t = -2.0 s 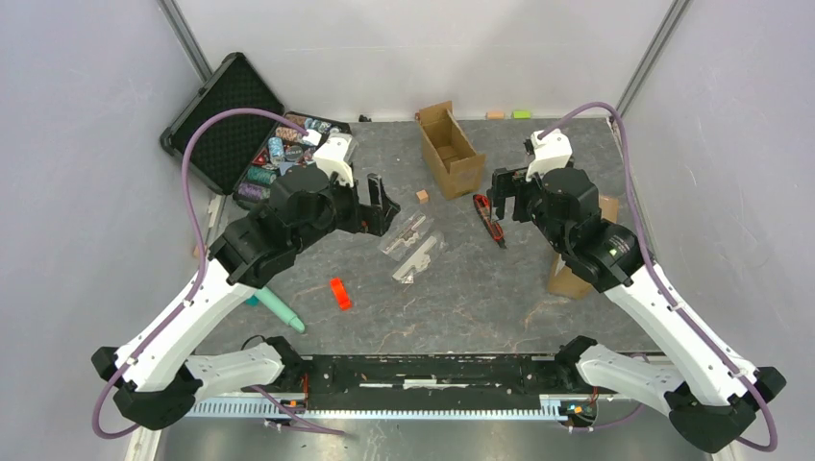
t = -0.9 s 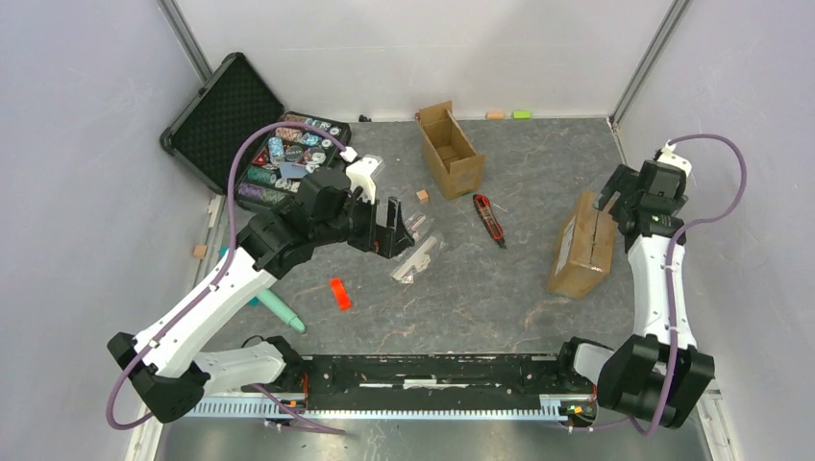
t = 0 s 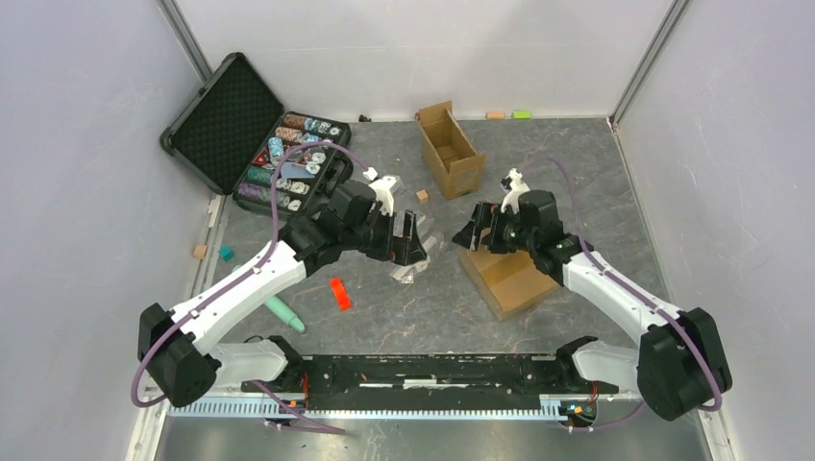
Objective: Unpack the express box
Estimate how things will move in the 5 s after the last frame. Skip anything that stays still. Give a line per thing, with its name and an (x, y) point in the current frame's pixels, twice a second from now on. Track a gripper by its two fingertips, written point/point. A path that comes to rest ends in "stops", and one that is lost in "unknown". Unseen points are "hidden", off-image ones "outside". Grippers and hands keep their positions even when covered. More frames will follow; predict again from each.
taped cardboard box: (508, 269) (508, 265) (439, 279) (437, 278) (444, 280) (454, 281) (446, 279) (410, 293) stops
clear plastic bag with small parts: (406, 233) hidden (399, 211) (396, 210) (395, 210) (391, 208) (391, 208) hidden hidden hidden hidden
clear plastic bag with white strip: (419, 257) (419, 257) (410, 230) (405, 230) (405, 230) (405, 230) hidden hidden hidden (393, 237) (393, 237)
robot's left gripper: (396, 248)/(425, 255) (428, 278)/(453, 277) (396, 244)/(417, 231) (396, 249)/(418, 240) (411, 273)/(437, 267) (424, 281)/(453, 279) (426, 279)/(457, 277) (449, 243)/(479, 241) (446, 237)/(475, 236) (423, 206)/(455, 209) (399, 206)/(431, 209)
robot's right gripper: (456, 237)/(482, 239) (525, 239)/(558, 248) (469, 265)/(497, 271) (465, 266)/(483, 269) (469, 270)/(479, 272) (472, 267)/(484, 271) (461, 256)/(472, 261) (428, 276)/(446, 279) (452, 245)/(478, 247) (486, 217)/(512, 229) (496, 213)/(516, 226)

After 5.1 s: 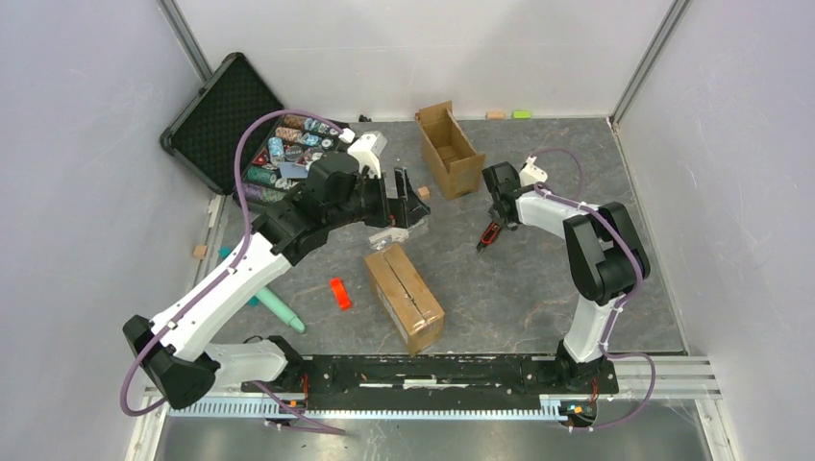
taped cardboard box: (405, 297) (405, 297) (405, 297) (405, 297) (405, 297) (405, 297) (405, 297) (405, 297) (404, 296) (404, 295) (419, 271)
red utility knife: (494, 228) (503, 224) (477, 199) (456, 191) (442, 211) (441, 211) (440, 216) (441, 220) (430, 228) (419, 236) (422, 222)
robot's left gripper: (397, 206)/(429, 209) (412, 214)/(441, 219) (438, 218)/(466, 224) (444, 217)/(467, 221) (449, 219)/(453, 220) (447, 235)/(448, 237) (447, 242)/(447, 244) (410, 241)/(421, 251) (386, 320)/(393, 329) (395, 334)/(402, 337) (424, 302)/(430, 303)
robot's right gripper: (502, 215)/(510, 220) (507, 210)/(515, 214) (472, 187)/(480, 191) (450, 181)/(458, 185) (433, 174)/(462, 181) (431, 195)/(444, 179) (432, 203)/(435, 197) (443, 199)/(446, 196) (433, 209)/(437, 207) (407, 225)/(411, 221) (409, 221)/(413, 218)

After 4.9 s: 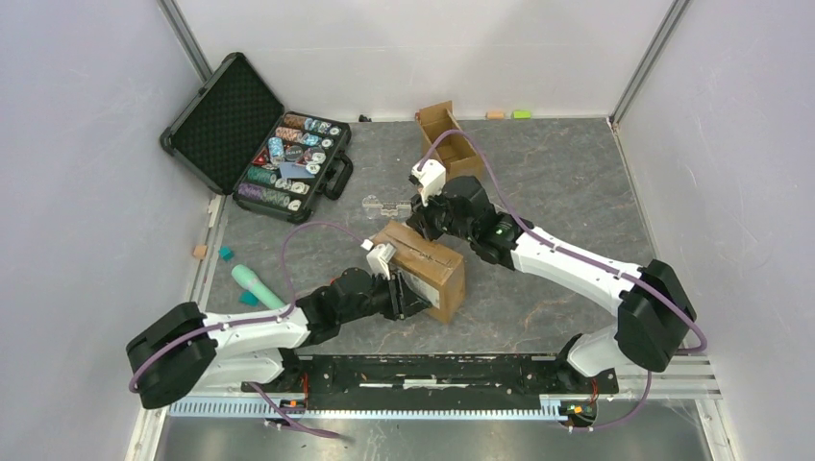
red utility knife: (422, 222) (429, 228) (434, 204) (424, 205) (418, 214) (413, 222) (408, 229) (408, 233) (406, 238) (406, 242) (412, 247)
robot's left gripper: (425, 302)/(431, 303) (402, 291)/(412, 292) (359, 255)/(378, 251) (372, 255)/(390, 253) (372, 252)/(387, 249) (376, 251)/(390, 249) stops
robot's right gripper: (408, 220)/(412, 217) (417, 215)/(422, 212) (428, 187)/(433, 184) (417, 185)/(423, 182) (402, 208)/(407, 204) (400, 212)/(405, 208) (400, 216)/(404, 212) (400, 219)/(404, 215) (397, 224)/(401, 220) (393, 231)/(397, 226) (397, 237)/(401, 232)

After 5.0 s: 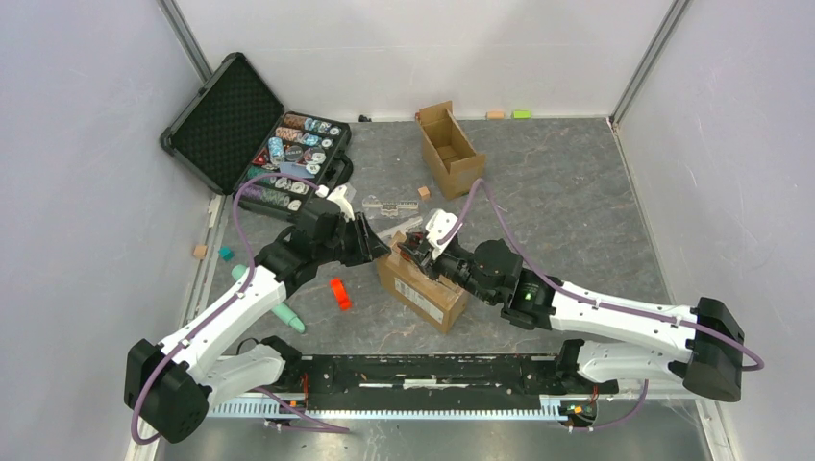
taped cardboard box: (423, 281) (422, 281) (422, 280) (414, 267) stops
red utility knife: (413, 247) (423, 255) (435, 262) (429, 252) (427, 251) (428, 252) (434, 253) (446, 258) (462, 262) (471, 262) (472, 256)
robot's left gripper: (380, 251)/(388, 250) (380, 251)/(388, 249) (374, 246)/(382, 244) (354, 214)/(362, 212) (407, 211)/(414, 207) (403, 231)/(409, 227) (404, 231)/(409, 228) (403, 231)/(408, 228) (403, 229)/(407, 227) (403, 226)/(408, 223) (399, 221)/(411, 217)
robot's right gripper: (400, 240)/(403, 235) (409, 248)/(413, 243) (424, 254)/(428, 249) (416, 237)/(421, 233) (416, 239)/(421, 235) (417, 241)/(421, 236) (422, 240)/(426, 236) (434, 244)/(439, 239) (452, 249)/(457, 245) (467, 252)/(472, 248) (468, 246)/(473, 242)

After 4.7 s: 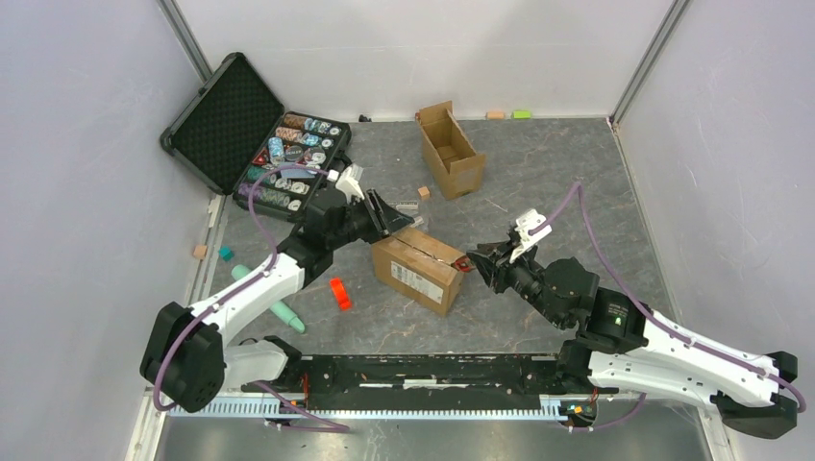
taped cardboard box: (419, 270) (415, 267) (418, 267) (420, 266) (432, 262) (441, 260) (442, 260) (447, 257) (430, 249) (413, 242) (413, 243)
red utility knife: (474, 261) (470, 251) (471, 245) (467, 247) (450, 259) (444, 261) hidden hidden hidden (461, 246) (445, 224)
clear plastic bag with white strip: (399, 232) (399, 232) (399, 232) (400, 231) (413, 222) (423, 216) stops
robot's left gripper: (403, 222)/(411, 219) (397, 222)/(410, 218) (375, 233)/(388, 230) (367, 276)/(379, 273) (401, 234)/(415, 229) (405, 218)/(428, 214) (398, 234)/(421, 237) (418, 291)/(439, 294) (387, 257)/(407, 252) (370, 249)/(391, 246) (401, 211)/(421, 207)
robot's right gripper: (469, 249)/(475, 246) (469, 238)/(474, 234) (469, 215)/(475, 212) (456, 231)/(461, 227) (437, 261)/(442, 257) (436, 247)/(440, 243) (483, 195)/(490, 192) (485, 191)/(491, 188) (463, 234)/(469, 232) (462, 239)/(467, 237) (438, 204)/(444, 200)

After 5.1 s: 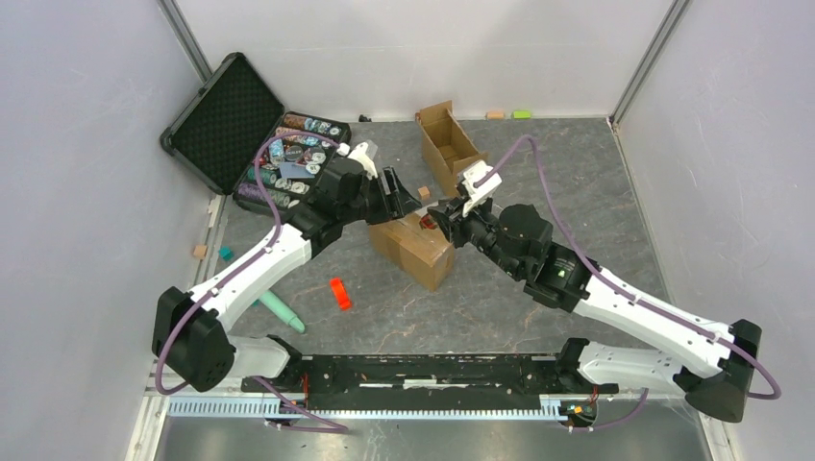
red utility knife: (437, 219) (432, 224) (433, 228) (434, 225) (436, 232) (444, 238) stops
robot's left gripper: (400, 209)/(420, 204) (397, 210)/(416, 205) (397, 211)/(415, 206) (397, 211)/(415, 206) (396, 211)/(414, 206) (394, 211)/(411, 203) (394, 209)/(410, 201) (393, 207)/(410, 199) (412, 211)/(428, 202) (437, 229)/(447, 217) (434, 228)/(445, 215)
robot's right gripper: (431, 205)/(437, 201) (426, 211)/(430, 207) (427, 215)/(432, 211) (429, 212)/(434, 208) (429, 221)/(434, 217) (438, 227)/(442, 223) (449, 238)/(453, 234) stops

